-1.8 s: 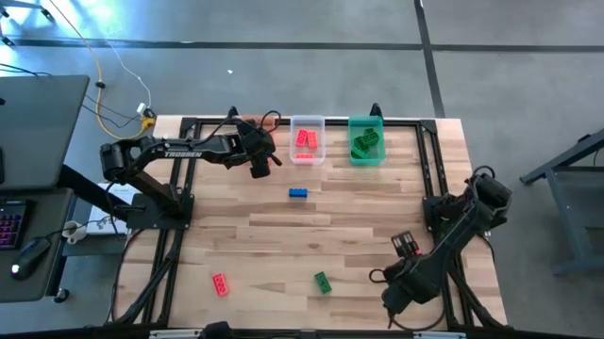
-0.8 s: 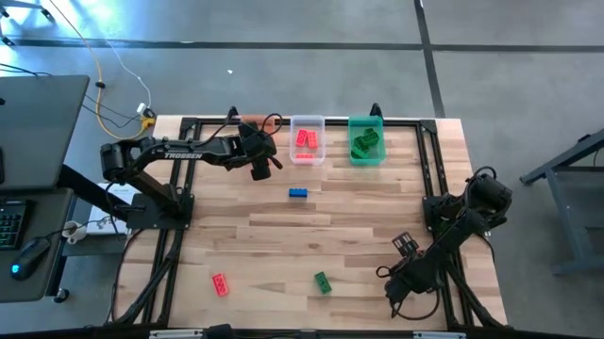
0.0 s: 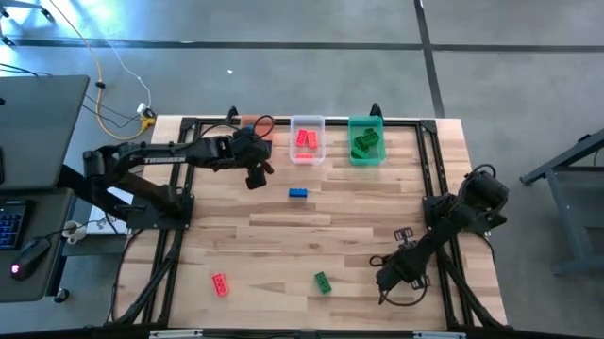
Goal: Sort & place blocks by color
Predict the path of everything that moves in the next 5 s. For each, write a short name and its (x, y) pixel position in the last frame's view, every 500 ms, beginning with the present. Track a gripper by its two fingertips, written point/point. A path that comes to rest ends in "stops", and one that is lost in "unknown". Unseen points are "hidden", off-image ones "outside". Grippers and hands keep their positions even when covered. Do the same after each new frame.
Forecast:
red brick: hidden hidden hidden hidden (312, 138) (312, 139) (310, 140) (308, 141) (307, 142) (305, 146) (301, 149)
robot's left gripper: (261, 151)/(265, 164) (264, 157)/(268, 171) (256, 169)/(259, 183) (253, 179)/(254, 193) (265, 173)/(266, 188) (276, 162)/(278, 176) (285, 167)/(286, 181) (293, 176)/(292, 189) (296, 181)/(295, 194) (296, 187)/(295, 199) (296, 192)/(295, 196)
robot's right gripper: (415, 261)/(413, 254) (370, 247)/(369, 240) (330, 218)/(331, 212) (307, 174)/(309, 168) (304, 142)/(308, 136) (308, 140)/(311, 136) (308, 147)/(312, 143) (308, 147)/(316, 140) (307, 145)/(316, 138) (306, 145)/(314, 138) (312, 145)/(318, 138)

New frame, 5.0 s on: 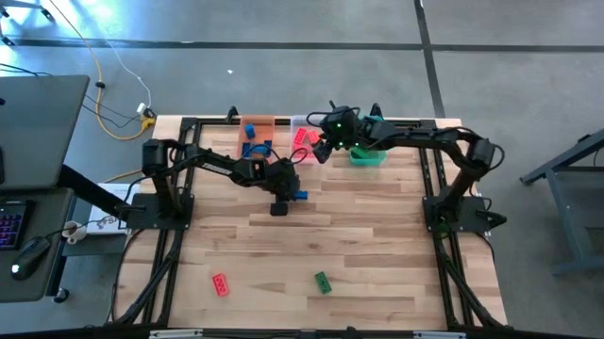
blue brick: (299, 195) (295, 187) (279, 155) (264, 134) (259, 130) stops
robot's left gripper: (296, 192)/(295, 196) (293, 185)/(292, 189) (276, 155)/(277, 159) (260, 136)/(262, 139) (253, 128)/(255, 131) (257, 133)/(259, 136) (254, 130)/(259, 137) (256, 136)/(261, 144) (256, 153)/(260, 162) (251, 165)/(254, 174) (250, 162)/(254, 171)
robot's right gripper: (312, 145)/(318, 138) (318, 170)/(324, 162) (314, 201)/(319, 192) (316, 222)/(319, 212) (316, 227)/(320, 216) (316, 226)/(320, 216) (316, 228)/(321, 218) (319, 240)/(323, 230) (310, 250)/(313, 240) (303, 256)/(305, 245) (319, 260)/(326, 249)

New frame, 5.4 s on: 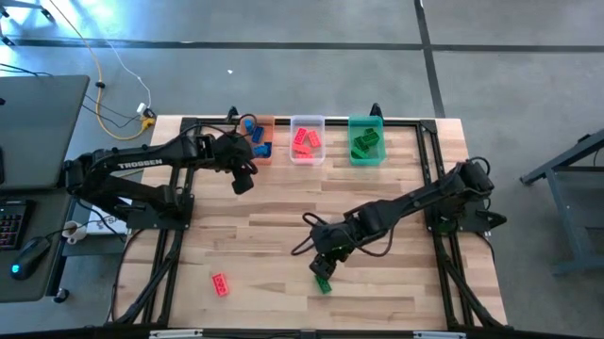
robot's left gripper: (250, 160)/(253, 169) (250, 160)/(253, 169) (250, 159)/(254, 169) (252, 158)/(255, 168) (253, 158)/(256, 167) (253, 158)/(256, 167) (253, 158)/(256, 167) (250, 160)/(253, 170) (250, 165)/(253, 175) (250, 175)/(251, 186) (249, 176)/(251, 187)
robot's right gripper: (318, 270)/(325, 261) (325, 269)/(331, 258) (320, 275)/(331, 264) (317, 281)/(328, 271) (317, 286)/(328, 276) (323, 279)/(328, 275) (318, 267)/(322, 262) (318, 214)/(323, 209) (332, 164)/(336, 158) (349, 134)/(352, 128) (365, 123)/(370, 118)

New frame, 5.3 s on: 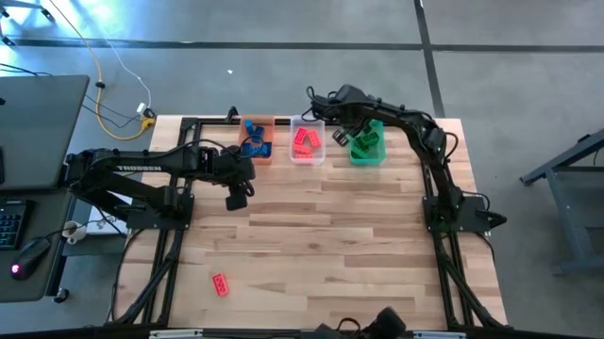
robot's left gripper: (249, 176)/(250, 186) (247, 177)/(249, 187) (247, 177)/(249, 187) (247, 177)/(249, 187) (247, 174)/(249, 185) (242, 175)/(245, 190) (233, 204)/(229, 219) (230, 235)/(220, 250) (227, 263)/(214, 277) (226, 279)/(212, 291) (225, 278)/(211, 290)
robot's right gripper: (362, 128)/(367, 123) (366, 139)/(370, 134) (364, 132)/(370, 129) (357, 125)/(362, 123) (358, 128)/(365, 126) (356, 127)/(367, 124) (349, 125)/(360, 120) (347, 127)/(359, 122) (347, 127)/(359, 123) (345, 128)/(357, 124) (342, 132)/(354, 127)

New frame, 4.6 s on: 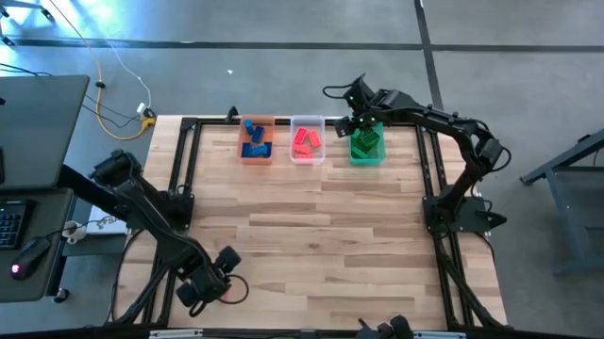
red brick: (220, 284) hidden hidden (247, 263) (258, 239) (274, 200) (284, 171) (294, 141) (300, 139) (306, 137) (309, 138)
robot's left gripper: (227, 278)/(213, 290) (225, 278)/(212, 289) (224, 277)/(218, 284) (234, 268)/(231, 274) (257, 233)/(254, 239) (272, 197)/(271, 203) (290, 163)/(290, 169) (297, 138)/(298, 144) (306, 131)/(308, 138) (305, 131)/(308, 142) (304, 138)/(307, 149)
robot's right gripper: (345, 129)/(356, 125) (342, 132)/(354, 127) (341, 135)/(352, 130) (335, 148)/(344, 140) (330, 166)/(337, 158) (336, 186)/(343, 177) (332, 192)/(339, 182) (318, 197)/(325, 187) (311, 195)/(318, 185) stops

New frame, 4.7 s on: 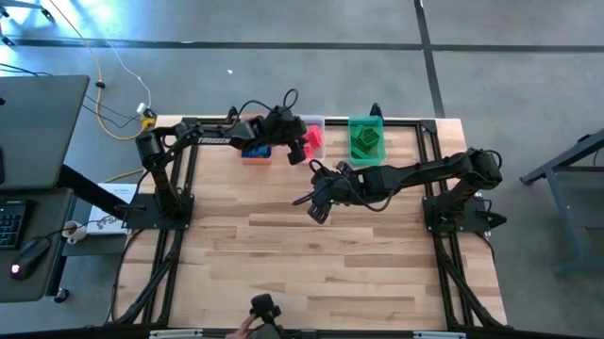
robot's left gripper: (304, 129)/(308, 140) (299, 145)/(301, 157) (274, 172)/(275, 185) (256, 199)/(253, 212) (248, 202)/(245, 215) (242, 198)/(239, 212) stops
robot's right gripper: (311, 196)/(318, 185) (310, 195)/(318, 184) (306, 194)/(313, 182) (305, 188)/(311, 177) (326, 162)/(334, 150) (363, 159)/(370, 150) (368, 185)/(372, 175) (373, 204)/(372, 193) (373, 200)/(373, 189) (373, 195)/(374, 185) (373, 195)/(374, 185)

